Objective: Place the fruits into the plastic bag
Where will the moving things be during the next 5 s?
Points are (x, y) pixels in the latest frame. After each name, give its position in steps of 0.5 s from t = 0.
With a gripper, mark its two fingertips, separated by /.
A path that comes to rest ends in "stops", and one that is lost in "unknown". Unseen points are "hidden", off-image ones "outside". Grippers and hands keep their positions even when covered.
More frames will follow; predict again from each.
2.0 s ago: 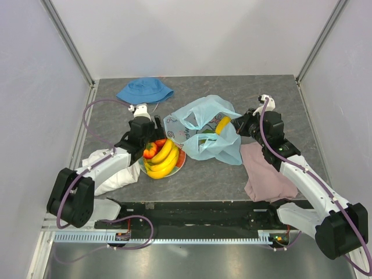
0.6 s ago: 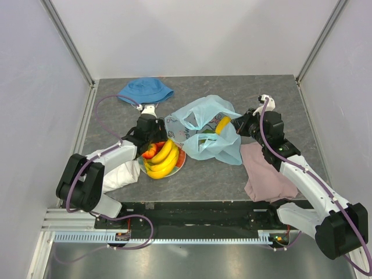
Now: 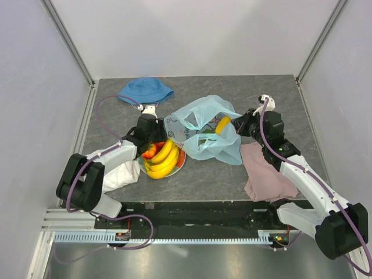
ribbed orange fruit: (160, 141) (159, 139) (156, 135) (154, 130) (165, 128) (190, 129) (211, 126) (215, 128) (215, 135) (214, 137) (212, 137)
robot's left gripper: (155, 135)/(166, 134) (155, 132)/(166, 131) (150, 131)/(161, 129) (145, 128)/(156, 126) (159, 125)/(169, 126) (188, 129)/(195, 135) (209, 120)/(217, 128) (212, 123)/(220, 130) (212, 131)/(220, 137) (211, 132)/(221, 140) (210, 131)/(222, 141)

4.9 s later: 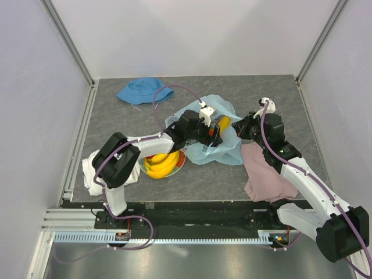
robot's left gripper: (210, 132)/(222, 141) (207, 129)/(220, 139) (206, 128)/(218, 139) (196, 127)/(210, 137) (165, 129)/(182, 132) (143, 141)/(162, 138) (137, 145)/(156, 139) (138, 151)/(155, 145) (140, 153)/(157, 147) stops

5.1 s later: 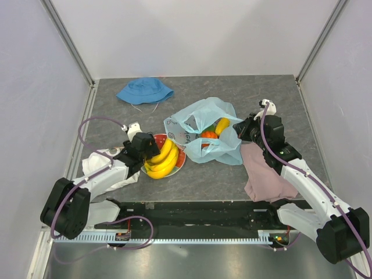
orange persimmon with green stem: hidden hidden (152, 135) (164, 132) (179, 126) (199, 124) (210, 125) (211, 133) (211, 136) stops
robot's left gripper: (141, 152)/(156, 146) (140, 148)/(154, 142) (142, 142)/(156, 137) (156, 135)/(169, 134) (172, 126)/(187, 129) (192, 124)/(206, 129) (203, 124)/(217, 129) (204, 134)/(218, 139) (204, 137)/(218, 141) (204, 136)/(218, 141) (203, 132)/(219, 138)

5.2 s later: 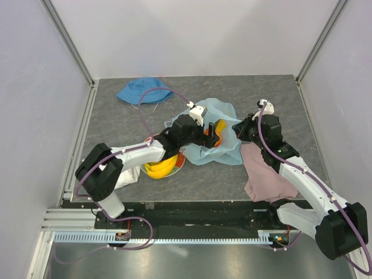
yellow banana bunch: (163, 155) (163, 155) (163, 155) (163, 155) (163, 155) (163, 153) (159, 149) (154, 145) (152, 139) (165, 133) (199, 133)
robot's left gripper: (203, 132)/(219, 138) (202, 131)/(217, 139) (187, 138)/(202, 148) (158, 142)/(176, 145) (153, 148)/(169, 149) (156, 148)/(169, 149) (159, 148)/(166, 148) (151, 141)/(158, 141) (149, 136)/(156, 136) (163, 127)/(170, 128) (198, 134)/(202, 140)

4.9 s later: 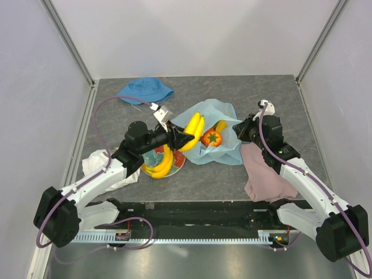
ribbed orange fruit: (208, 136) hidden hidden hidden hidden hidden (191, 134) stops
orange persimmon with green stem: (213, 139) hidden hidden hidden (206, 134) (205, 133) stops
yellow banana bunch: (192, 132) (215, 136) (214, 136) (211, 138) stops
robot's left gripper: (190, 131)/(194, 136) (213, 135)/(216, 141) (213, 134)/(217, 140) (211, 135)/(215, 140) (208, 132)/(216, 143) (207, 131)/(216, 143) (193, 126)/(204, 138) (168, 143)/(183, 149) (160, 151)/(176, 156) (158, 157)/(174, 161) (163, 161)/(171, 163)

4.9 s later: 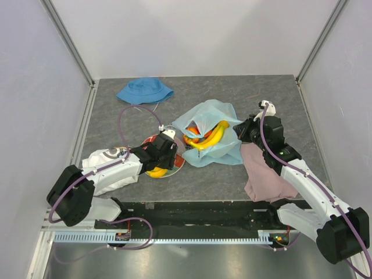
yellow banana bunch: (161, 163) (161, 162) (168, 141) (200, 129) (211, 133) (217, 134) (217, 134) (217, 135) stops
robot's left gripper: (161, 160)/(172, 163) (163, 159)/(171, 161) (170, 139)/(179, 141) (205, 132)/(210, 136) (216, 138)/(220, 143) (218, 135)/(223, 140) (216, 133)/(222, 137) (221, 137)/(227, 142) (218, 131)/(228, 142) (209, 127)/(220, 140) (199, 127)/(210, 139)

